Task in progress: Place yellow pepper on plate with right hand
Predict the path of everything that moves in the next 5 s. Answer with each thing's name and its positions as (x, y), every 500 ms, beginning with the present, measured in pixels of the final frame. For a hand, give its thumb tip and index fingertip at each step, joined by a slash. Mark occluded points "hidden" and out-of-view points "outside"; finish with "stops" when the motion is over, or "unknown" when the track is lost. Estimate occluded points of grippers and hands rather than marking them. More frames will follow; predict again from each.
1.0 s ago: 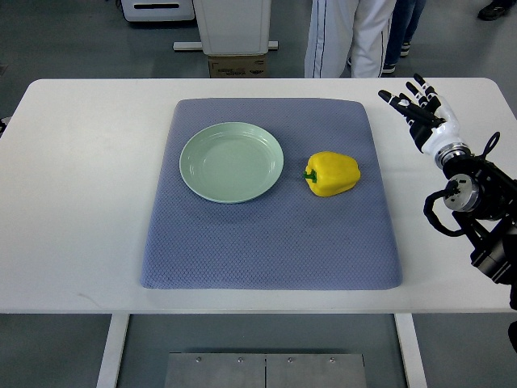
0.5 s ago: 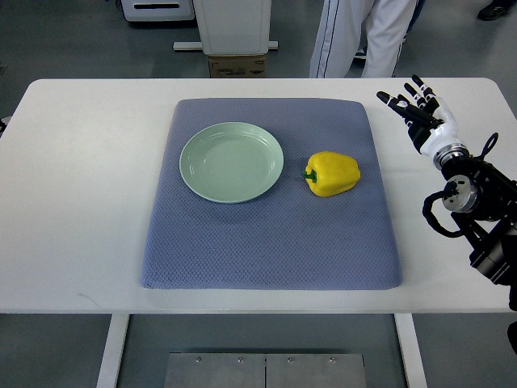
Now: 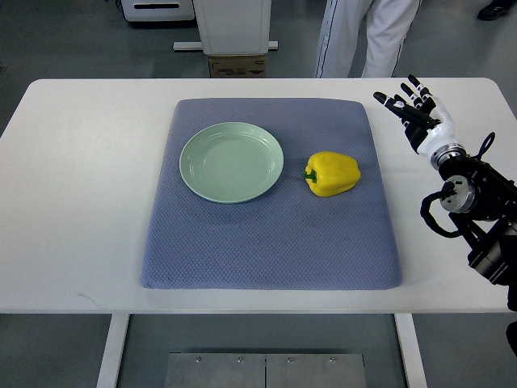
black and white robot hand: (375, 95)/(410, 76) (371, 95)/(405, 74) (368, 94)/(402, 71) (365, 92)/(398, 66) (361, 94)/(393, 62) (357, 98)/(388, 57) (347, 106)/(374, 51) (322, 151)/(320, 78) (317, 187)/(298, 118) (322, 199)/(299, 138) (323, 194)/(305, 154)

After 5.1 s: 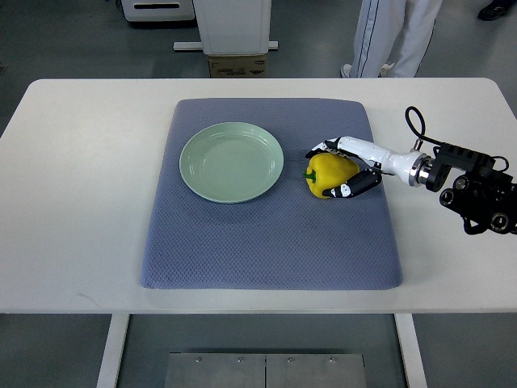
yellow bell pepper: (332, 175) (309, 145) (282, 136) (268, 147) (256, 155) (237, 162) (239, 167) (240, 173) stops
black and white robot hand: (323, 193)/(306, 156) (298, 164)/(282, 125) (270, 155)/(256, 116) (255, 164)/(243, 127) (241, 172)/(230, 136) (223, 180)/(210, 142) (226, 186)/(212, 149) (225, 175)/(214, 109) (267, 144)/(273, 86) (322, 106)/(348, 69) (366, 84)/(405, 63)

